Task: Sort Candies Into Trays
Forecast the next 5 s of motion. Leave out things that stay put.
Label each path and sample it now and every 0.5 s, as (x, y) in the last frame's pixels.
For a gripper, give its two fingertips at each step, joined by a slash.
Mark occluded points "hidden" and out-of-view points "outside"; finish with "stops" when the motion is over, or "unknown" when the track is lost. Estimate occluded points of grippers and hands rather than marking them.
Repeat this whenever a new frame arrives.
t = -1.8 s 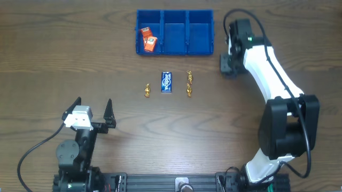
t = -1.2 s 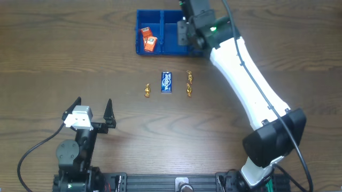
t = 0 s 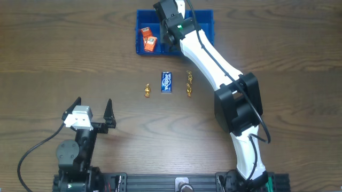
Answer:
robot's right gripper: (170, 31)/(179, 31) (166, 29)/(185, 30) (168, 42)/(190, 41) (154, 69)/(177, 69) (154, 78)/(176, 78) (158, 82)/(177, 83) (163, 82)/(172, 82) (164, 82)/(172, 82) (163, 33)/(174, 34) (169, 19)/(179, 20) (170, 25)/(180, 25)

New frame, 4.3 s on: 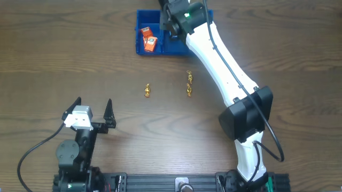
robot's right gripper: (170, 16)/(181, 17) (169, 27)/(179, 27) (170, 23)/(180, 23) (171, 20)/(180, 21) (163, 19)/(189, 21) (160, 43)/(186, 43) (133, 75)/(158, 75) (134, 85)/(156, 85) (141, 89)/(156, 89) (144, 89)/(152, 89) (145, 89)/(151, 89)

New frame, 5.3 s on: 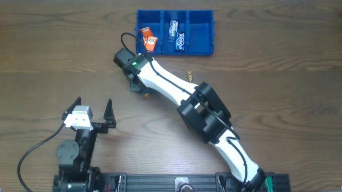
gold-wrapped candy: (148, 90) (148, 90) hidden hidden hidden hidden hidden hidden (192, 33) stops
robot's right gripper: (146, 89)/(150, 89) (147, 88)/(151, 88) (178, 33)/(183, 34) (206, 19)/(211, 20) (203, 29)/(207, 29) (197, 28)/(212, 30) (195, 40)/(208, 41) (185, 69)/(199, 69) (183, 92)/(196, 91) (181, 92)/(194, 92) (181, 89)/(193, 89)

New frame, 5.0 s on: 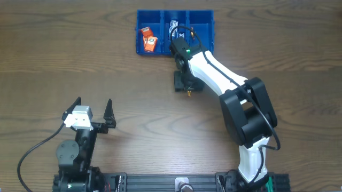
gold-wrapped candy: (189, 90) (189, 90) (189, 90) hidden hidden hidden hidden (198, 46) hidden hidden hidden
robot's right gripper: (181, 89)/(193, 89) (183, 90)/(194, 90) (186, 91)/(191, 91) (187, 91)/(191, 91) (190, 49)/(194, 49) (199, 22)/(203, 23) (199, 30)/(203, 31) (197, 33)/(205, 34) (194, 35)/(210, 37) (184, 53)/(202, 53) (178, 68)/(194, 67)

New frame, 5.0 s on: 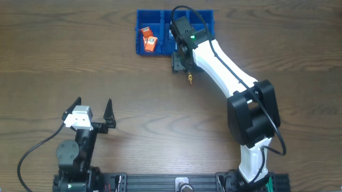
gold-wrapped candy: (190, 77) (190, 77) (190, 77) (190, 77) hidden hidden hidden hidden (199, 40) stops
robot's right gripper: (178, 68)/(194, 67) (181, 78)/(197, 77) (182, 77)/(197, 77) (185, 77)/(196, 77) (187, 77)/(191, 77) (189, 59)/(193, 59) (205, 12)/(209, 12) (202, 27)/(208, 27) (192, 26)/(217, 29) (216, 10)/(250, 13) (249, 61)/(283, 67)

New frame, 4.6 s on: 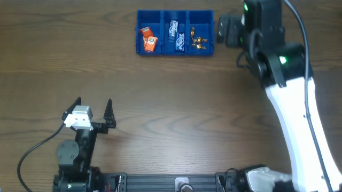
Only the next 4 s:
robot's right gripper: (222, 19)/(257, 21) (251, 71)/(284, 78) (236, 87)/(266, 87) (232, 98)/(261, 95) (235, 99)/(265, 95) (242, 96)/(271, 97) stops

